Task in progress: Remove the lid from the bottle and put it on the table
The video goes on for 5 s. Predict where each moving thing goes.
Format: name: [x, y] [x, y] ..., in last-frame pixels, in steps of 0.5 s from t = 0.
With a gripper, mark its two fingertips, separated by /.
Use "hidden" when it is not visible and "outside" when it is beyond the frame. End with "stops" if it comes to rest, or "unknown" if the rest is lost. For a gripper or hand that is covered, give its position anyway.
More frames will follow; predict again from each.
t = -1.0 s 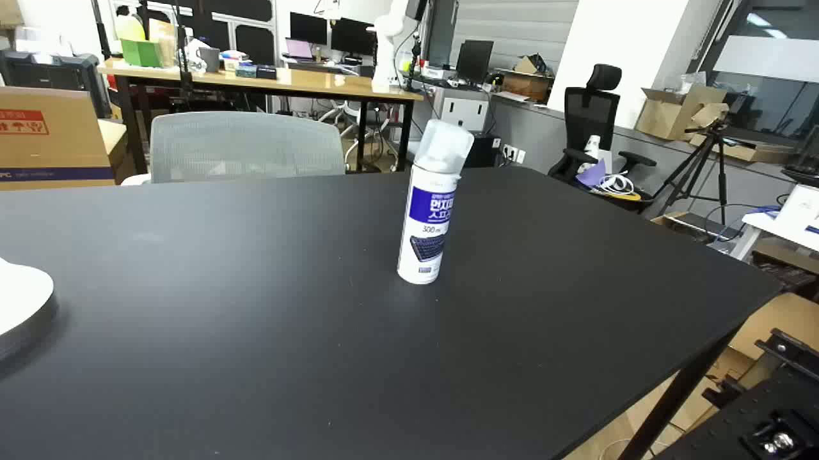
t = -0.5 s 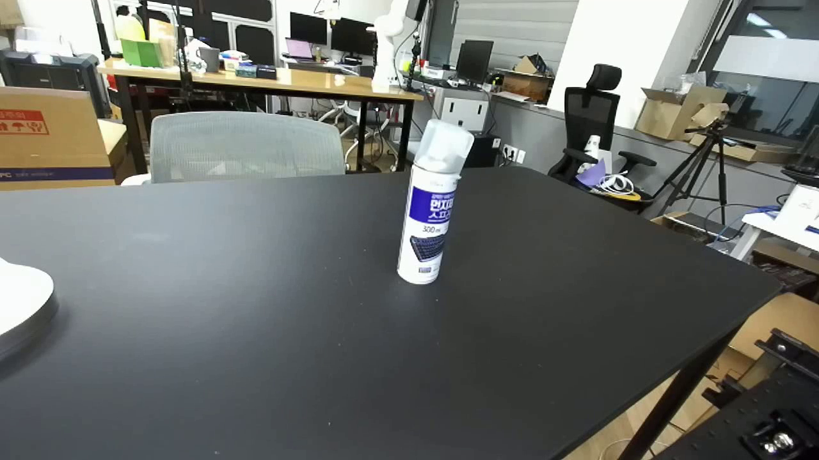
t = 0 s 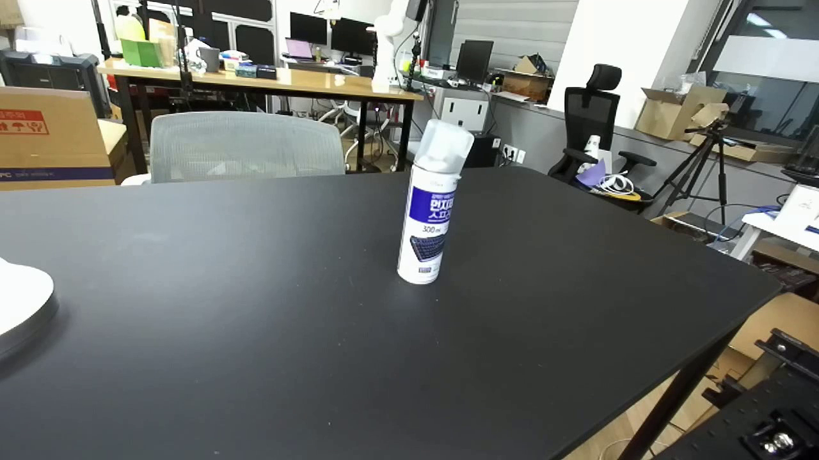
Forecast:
gripper: [407, 14]/outside [454, 27]/[373, 1] [522, 63]/[465, 44] [524, 86]/[485, 84] [470, 92]/[431, 97] [451, 96]/[406, 99] [451, 109]/[400, 109] [452, 110]/[400, 109] [452, 112]/[401, 112] [457, 125]/[405, 125] [450, 143]/[412, 143]

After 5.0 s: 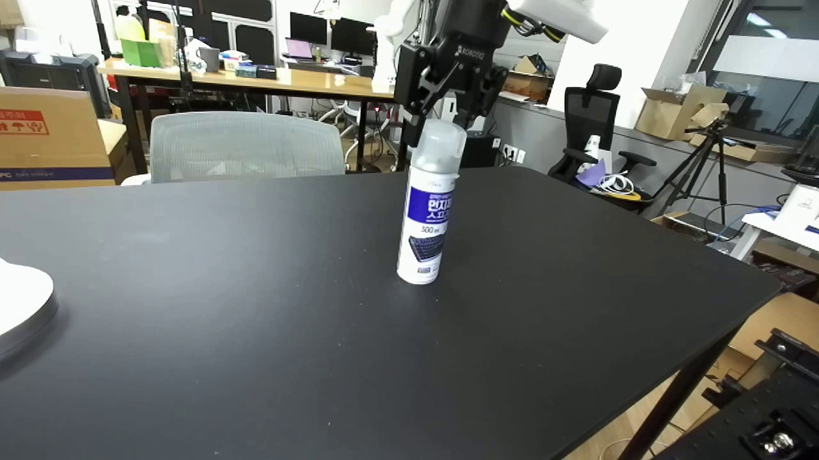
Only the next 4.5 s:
translucent plastic lid: [439, 146] [442, 141] [455, 127] [484, 123] [517, 151] [523, 190] [516, 223] [513, 248] stops
gripper: [450, 143]/[412, 143] [449, 140]/[414, 138] [459, 117]/[423, 113] [500, 120]/[465, 114] [532, 148]/[498, 143] [536, 186]/[504, 183] [521, 218]/[490, 215] [525, 247]/[496, 243] [528, 244]/[486, 240] [517, 191]/[476, 189]

